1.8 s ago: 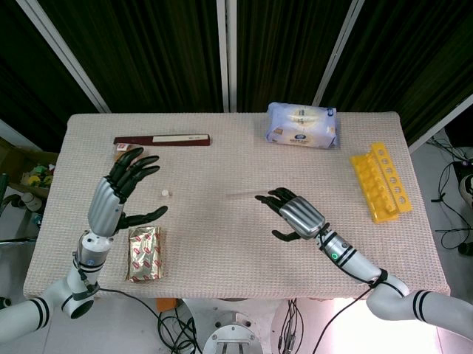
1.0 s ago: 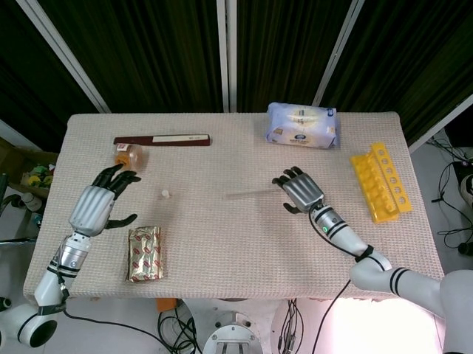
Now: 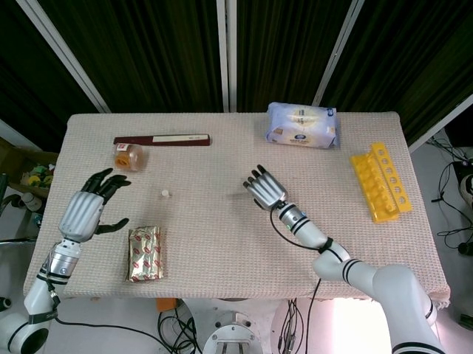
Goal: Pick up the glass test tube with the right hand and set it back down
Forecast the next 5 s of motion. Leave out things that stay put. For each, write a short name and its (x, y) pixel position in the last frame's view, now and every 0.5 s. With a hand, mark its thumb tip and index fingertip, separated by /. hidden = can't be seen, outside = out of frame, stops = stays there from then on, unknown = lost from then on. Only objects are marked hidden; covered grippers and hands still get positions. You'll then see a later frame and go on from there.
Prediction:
glass test tube: (256, 193) (256, 193) (259, 190) (286, 172) (304, 165) (304, 166) (302, 166) (302, 166) (302, 166) (297, 173) (271, 184)
small white stopper: (166, 193) (166, 193) (166, 193) (166, 193) (166, 193) (166, 193) (166, 193) (166, 194) (166, 194) (167, 188) (179, 180)
left robot hand: (129, 220)/(132, 183) (126, 220)/(128, 182) (127, 218)/(129, 181) (131, 208)/(133, 175) (157, 202)/(162, 180) (170, 198)/(171, 186) (170, 199)/(170, 188) (166, 198)/(168, 189) (165, 197)/(168, 189) (165, 191)/(168, 183) (175, 184)/(178, 175)
right robot hand: (254, 200)/(244, 184) (251, 199)/(241, 184) (251, 194)/(244, 181) (279, 176)/(277, 165) (297, 169)/(295, 159) (297, 170)/(295, 160) (295, 170)/(294, 160) (295, 170)/(293, 161) (296, 170)/(295, 161) (290, 178)/(289, 168) (263, 189)/(261, 179)

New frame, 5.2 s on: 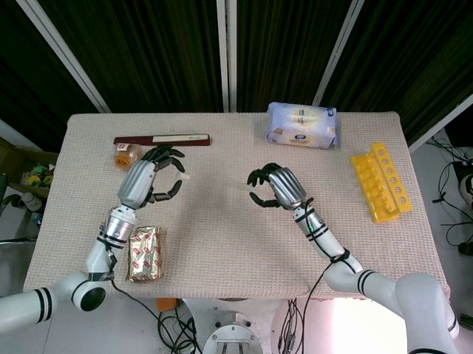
glass test tube: (259, 188) (246, 190) (237, 187) (234, 186) (232, 185) (230, 184) (229, 184) (229, 184) (231, 185) (243, 189) (254, 191)
small white stopper: (184, 176) (192, 176) (194, 178) (196, 179) (197, 180) (197, 180) (197, 180) (197, 180) (198, 180) (211, 190) (225, 196)
left robot hand: (180, 181)/(183, 172) (187, 181)/(191, 172) (190, 183)/(194, 174) (192, 183)/(196, 175) (193, 184)/(197, 175) (193, 184)/(198, 176) (194, 184)/(198, 176) (194, 183)/(199, 173) (190, 181)/(198, 161) (171, 179)/(177, 154) (142, 180)/(145, 155)
right robot hand: (251, 193)/(248, 184) (237, 194)/(235, 185) (229, 192)/(227, 184) (226, 192)/(224, 183) (225, 191)/(222, 182) (223, 191)/(220, 182) (221, 190)/(218, 181) (221, 190)/(218, 181) (224, 190)/(221, 181) (238, 193)/(233, 183) (260, 194)/(251, 177)

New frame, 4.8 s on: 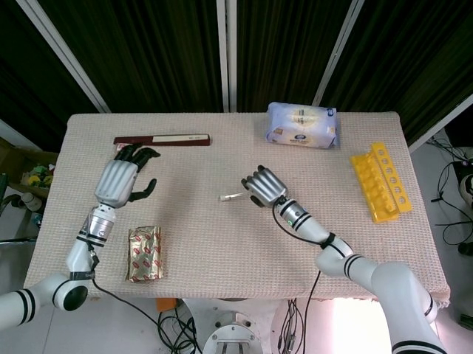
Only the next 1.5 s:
left robot hand: (155, 179)/(160, 155) (122, 180)/(124, 156) (84, 189)/(83, 164) (41, 221)/(35, 194)
right robot hand: (251, 197)/(243, 182) (273, 190)/(262, 169) (312, 190)/(302, 162) (400, 213)/(403, 176)

